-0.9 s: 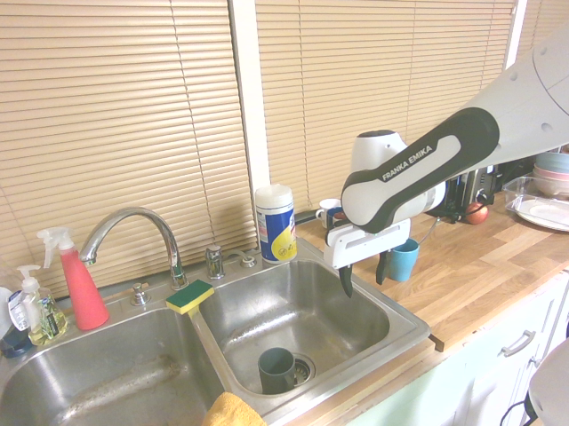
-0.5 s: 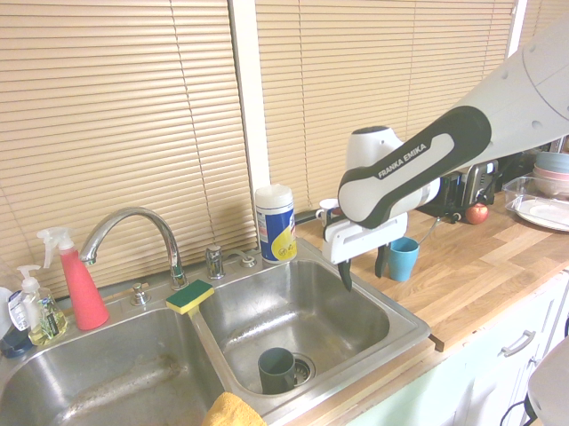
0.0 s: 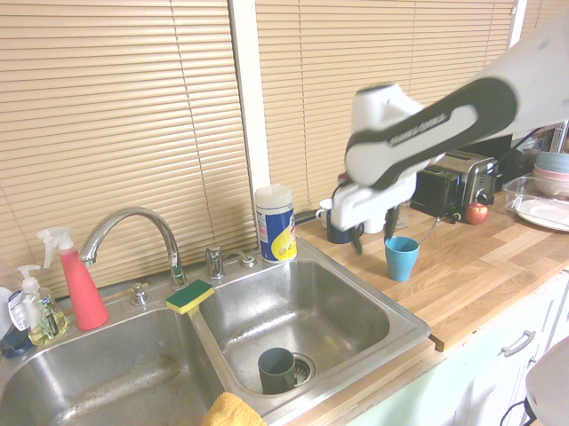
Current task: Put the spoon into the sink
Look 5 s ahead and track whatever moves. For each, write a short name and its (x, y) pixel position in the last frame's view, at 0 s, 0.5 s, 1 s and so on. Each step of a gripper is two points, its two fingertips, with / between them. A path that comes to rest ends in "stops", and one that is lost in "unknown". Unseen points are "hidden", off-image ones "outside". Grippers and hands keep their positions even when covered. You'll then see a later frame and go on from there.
metal spoon: (418, 245) (418, 245) (418, 245) (418, 245) (418, 245) (418, 245) (417, 246) (414, 218) (389, 202) (322, 221) (301, 276)
robot gripper: (360, 254)/(388, 241) (406, 241)/(425, 225) (410, 247)/(425, 230) (416, 252)/(427, 238) (423, 255)/(431, 246) (425, 252)/(429, 248) (425, 253)/(428, 249) (420, 223)/(423, 221) (391, 205)/(395, 202) (326, 223)/(330, 220) (309, 281)/(311, 278)

